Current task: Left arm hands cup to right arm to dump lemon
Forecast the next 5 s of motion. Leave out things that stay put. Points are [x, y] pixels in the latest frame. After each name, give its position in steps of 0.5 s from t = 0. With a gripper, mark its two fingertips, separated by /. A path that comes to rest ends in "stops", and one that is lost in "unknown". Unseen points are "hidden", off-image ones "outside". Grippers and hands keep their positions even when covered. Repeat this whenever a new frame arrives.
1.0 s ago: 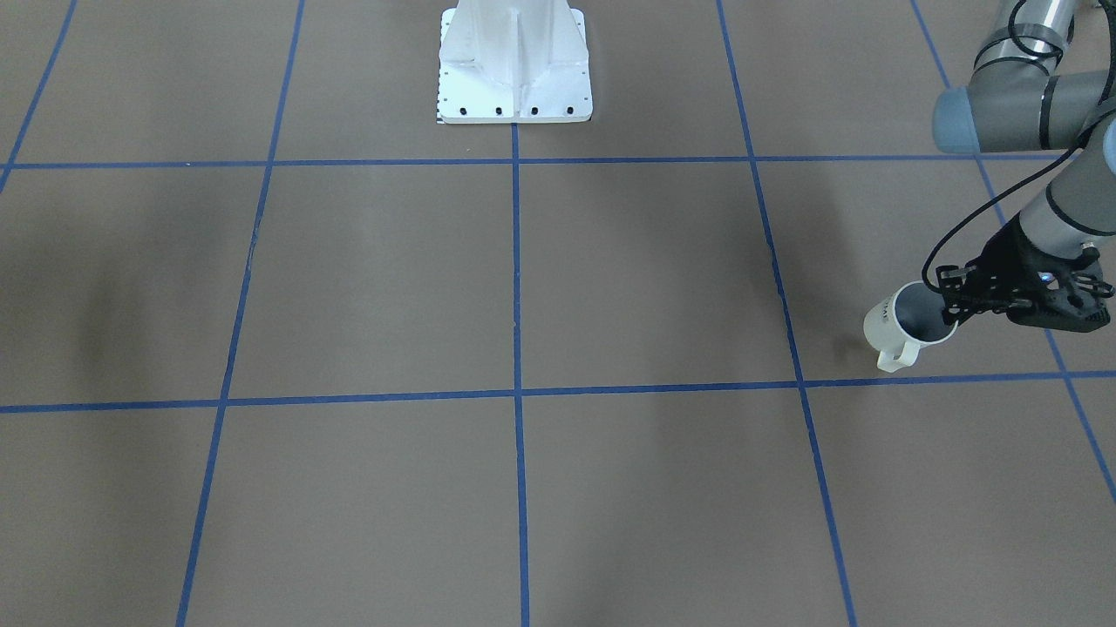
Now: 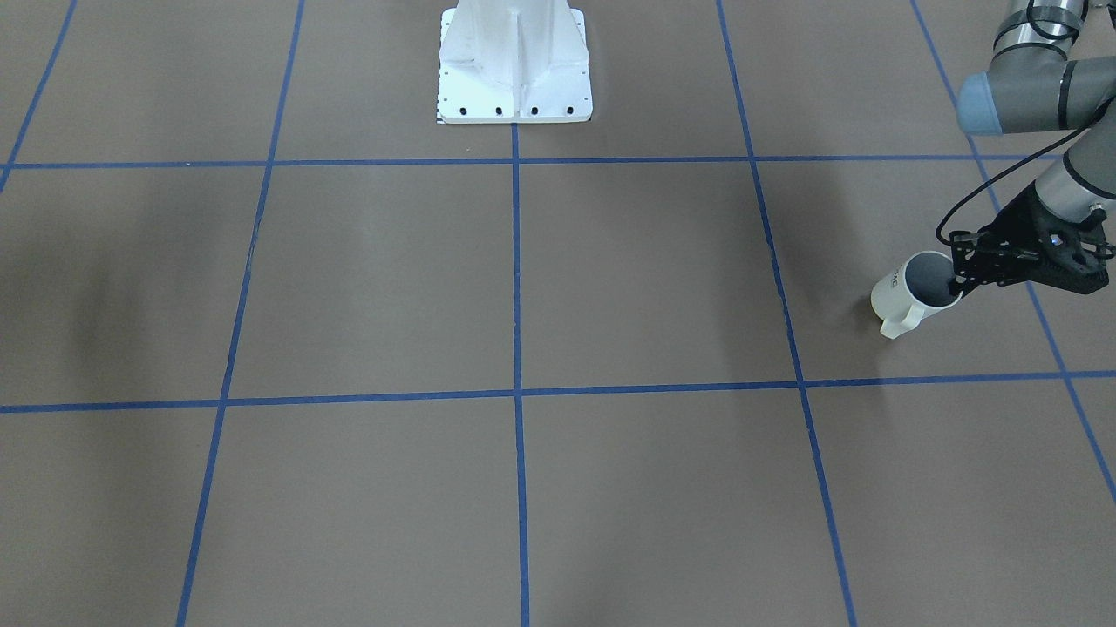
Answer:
robot's left gripper: [955, 293]/[952, 292] [956, 293]/[951, 291] [980, 295]/[939, 284] [1092, 287]/[1022, 272] outside outside outside stops

